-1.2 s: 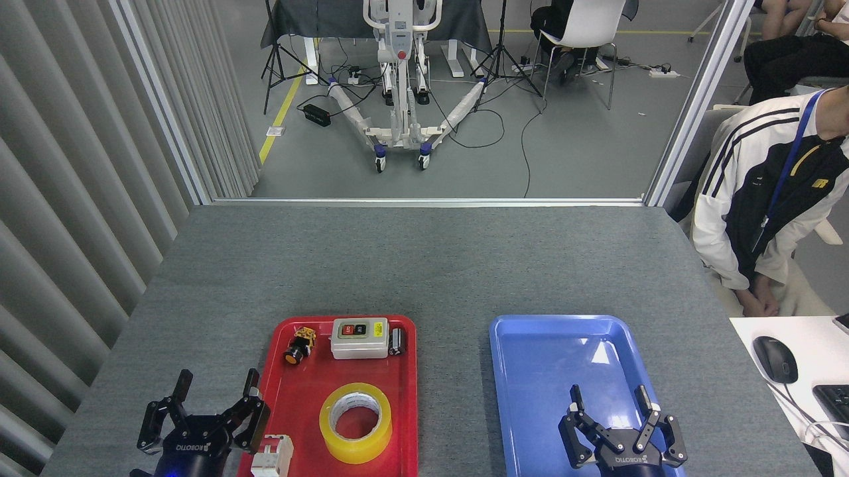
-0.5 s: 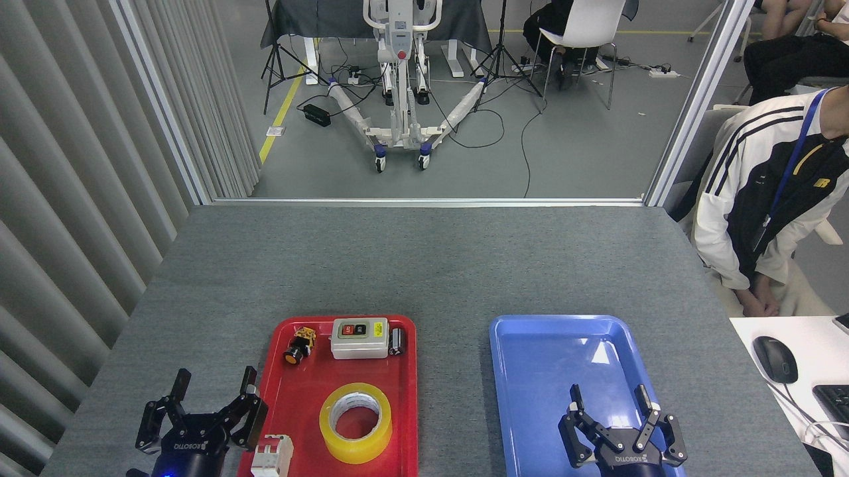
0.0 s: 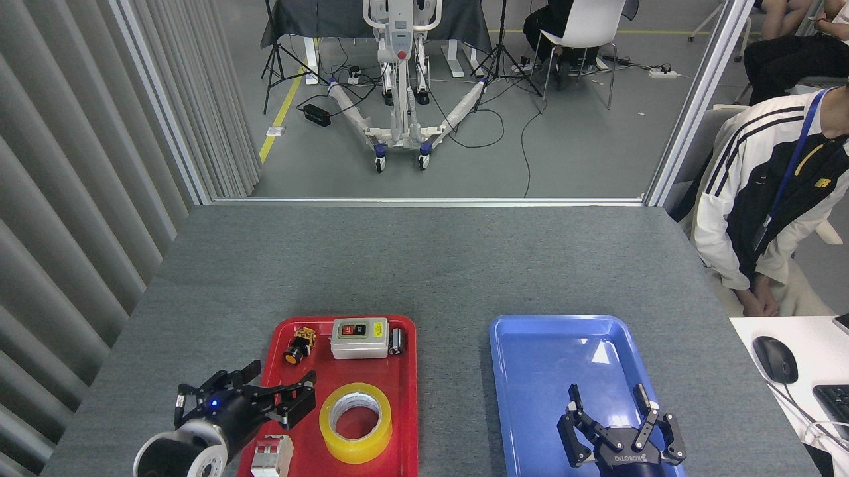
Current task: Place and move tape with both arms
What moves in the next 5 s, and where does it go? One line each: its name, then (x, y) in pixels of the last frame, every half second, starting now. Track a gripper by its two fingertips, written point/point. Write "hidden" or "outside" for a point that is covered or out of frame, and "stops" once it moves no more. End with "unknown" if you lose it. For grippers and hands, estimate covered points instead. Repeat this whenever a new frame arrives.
yellow tape roll: (356, 423) (356, 423) (356, 423) (350, 424) (390, 384) (479, 374) (500, 382) (513, 394) (522, 400) (562, 386) (607, 379)
robot's left gripper: (263, 366)/(314, 376) (294, 374)/(338, 394) (298, 384)/(340, 401) (325, 408)/(325, 408) (378, 371)/(378, 371) (474, 358)/(474, 358) (493, 366)/(493, 366) (509, 384)/(509, 384) (493, 380)/(514, 401) (419, 337)/(437, 351) (215, 332)/(252, 341)
robot's right gripper: (634, 386)/(574, 387) (634, 386)/(573, 387) (635, 386)/(574, 387) (635, 387)/(575, 387) (636, 388)/(576, 389) (625, 382)/(566, 392) (565, 404)/(526, 457) (518, 430)/(518, 430) (516, 435)/(516, 435) (526, 426)/(526, 426) (587, 391)/(587, 391)

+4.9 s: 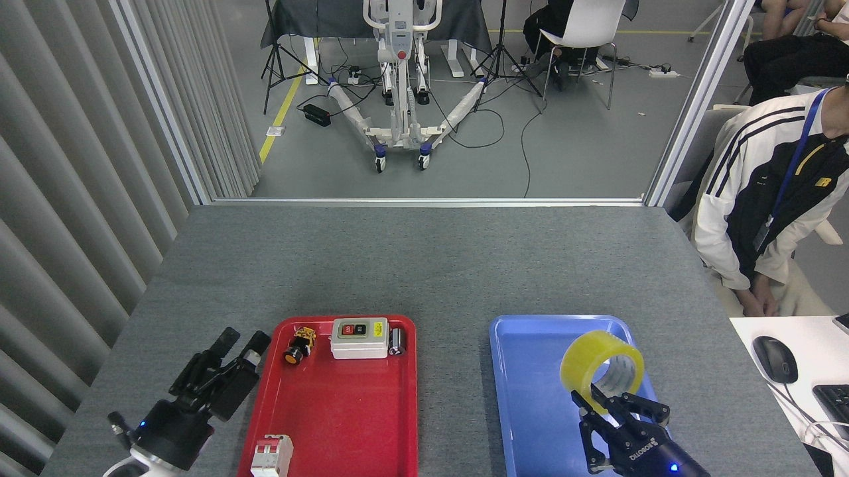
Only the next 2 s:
yellow tape roll: (602, 371) (614, 401) (606, 409) stops
robot's left gripper: (243, 328)/(269, 334) (183, 361)/(241, 362) (191, 369)/(253, 370) (198, 368)/(259, 371) (203, 368)/(263, 371)
robot's right gripper: (579, 392)/(579, 392) (612, 417)/(577, 438) (611, 410)/(564, 438) (640, 373)/(581, 385) (639, 381)/(578, 386)

